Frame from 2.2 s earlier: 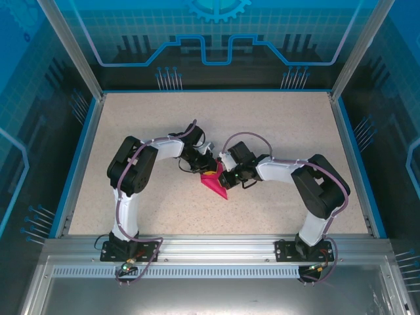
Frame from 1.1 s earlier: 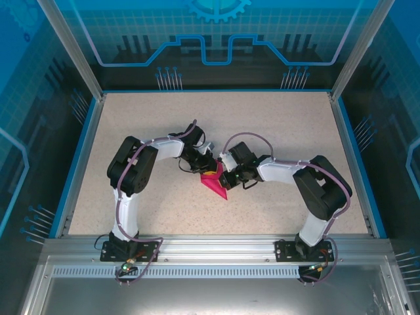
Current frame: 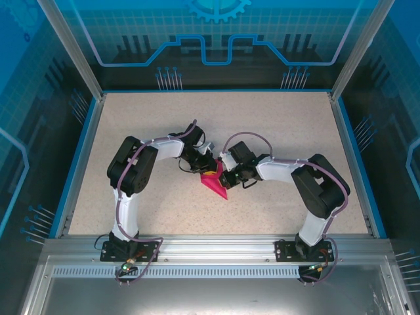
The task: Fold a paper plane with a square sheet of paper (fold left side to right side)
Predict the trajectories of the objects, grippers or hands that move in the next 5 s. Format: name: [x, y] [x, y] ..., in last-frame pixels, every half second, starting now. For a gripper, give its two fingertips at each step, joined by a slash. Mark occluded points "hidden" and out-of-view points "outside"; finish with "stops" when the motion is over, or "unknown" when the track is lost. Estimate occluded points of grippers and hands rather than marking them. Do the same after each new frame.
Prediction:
robot's left gripper: [215, 173]/[216, 173] [215, 173]/[216, 173] [214, 173]/[218, 172] [207, 162]/[211, 161] [211, 178]/[213, 177] [213, 182]/[215, 182] [211, 186]/[213, 185] stops
robot's right gripper: [221, 182]/[221, 182] [222, 182]/[222, 182] [222, 183]/[222, 183] [222, 183]/[222, 183] [222, 183]/[222, 183] [222, 183]/[222, 183] [222, 183]/[222, 183] [224, 177]/[229, 176] [218, 191]/[221, 191] [221, 197]/[225, 197] [223, 198]/[225, 198]

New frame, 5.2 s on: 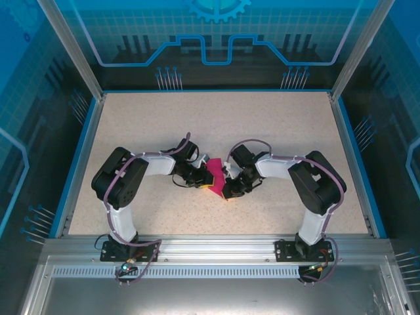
robot's left gripper: [211, 186]/[213, 185] [211, 186]/[213, 185] [210, 186]/[213, 185] [214, 187]/[216, 187] [217, 193]/[219, 193] [217, 194]/[219, 194] [213, 191]/[214, 191] [199, 184]/[200, 183] [204, 183]/[206, 183] [213, 188]/[215, 188] [215, 188]/[216, 188]

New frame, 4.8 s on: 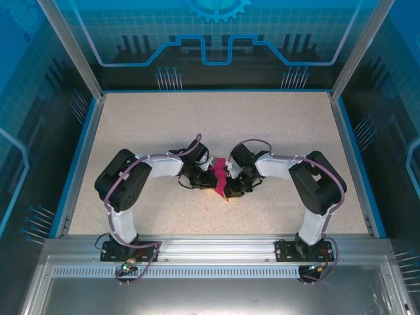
robot's left gripper: [214, 188]/[215, 188] [213, 186]/[217, 186] [197, 175]/[205, 172] [199, 180]/[208, 175] [203, 183]/[211, 180] [209, 179]/[214, 176] [210, 176]/[214, 174] [210, 174]/[215, 171] [212, 169]/[217, 167] stops
robot's right gripper: [227, 198]/[227, 198] [235, 204]/[236, 204] [224, 180]/[231, 179] [224, 179]/[226, 179] [226, 179]/[226, 179] [228, 176]/[235, 173] [219, 193]/[227, 187] [218, 193]/[225, 187] [220, 193]/[227, 187] [222, 193]/[226, 189] [224, 194]/[225, 193]

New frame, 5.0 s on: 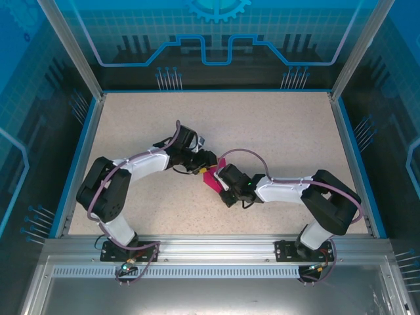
robot's left gripper: [209, 169]/[216, 165] [199, 170]/[205, 166] [201, 180]/[206, 177] [207, 178]/[212, 175] stops
robot's right gripper: [224, 194]/[225, 193] [223, 195]/[224, 195] [223, 195]/[224, 195] [223, 195]/[224, 195] [222, 196]/[224, 194] [222, 194]/[227, 191] [224, 179]/[230, 178] [218, 180]/[222, 180] [217, 178]/[220, 178] [219, 178]/[219, 178] [222, 180]/[222, 180]

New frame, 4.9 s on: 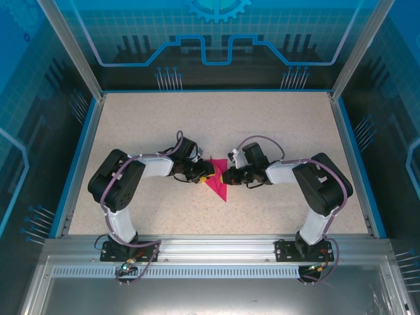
robot's left gripper: [209, 178]/[214, 175] [209, 178]/[214, 175] [209, 178]/[214, 175] [209, 178]/[214, 175] [209, 178]/[214, 175] [209, 178]/[214, 175] [216, 169]/[220, 167] [220, 172]/[223, 170] stops
robot's right gripper: [221, 180]/[221, 180] [224, 181]/[224, 181] [225, 179]/[225, 179] [226, 179]/[226, 179] [226, 179]/[226, 179] [226, 179]/[226, 179] [226, 179]/[226, 179] [226, 179]/[226, 179] [226, 179]/[226, 179] [226, 176]/[229, 175] [218, 188]/[220, 188]

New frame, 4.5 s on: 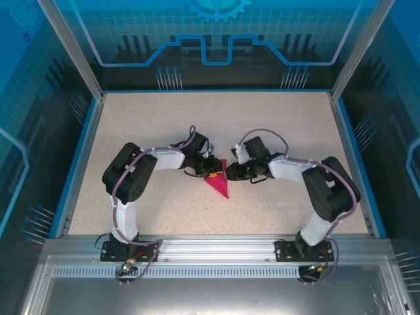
robot's left gripper: [218, 174]/[222, 172] [218, 174]/[222, 172] [218, 174]/[222, 172] [218, 174]/[222, 172] [218, 174]/[222, 172] [219, 175]/[223, 173] [219, 175]/[223, 173] [219, 175]/[223, 173] [219, 172]/[223, 170] [221, 183]/[223, 182] [222, 186]/[224, 185]
robot's right gripper: [226, 176]/[229, 176] [218, 188]/[220, 188] [219, 194]/[221, 194] [220, 197]/[222, 196] [221, 198]/[222, 198] [225, 203]/[225, 202] [228, 198]/[228, 198] stops

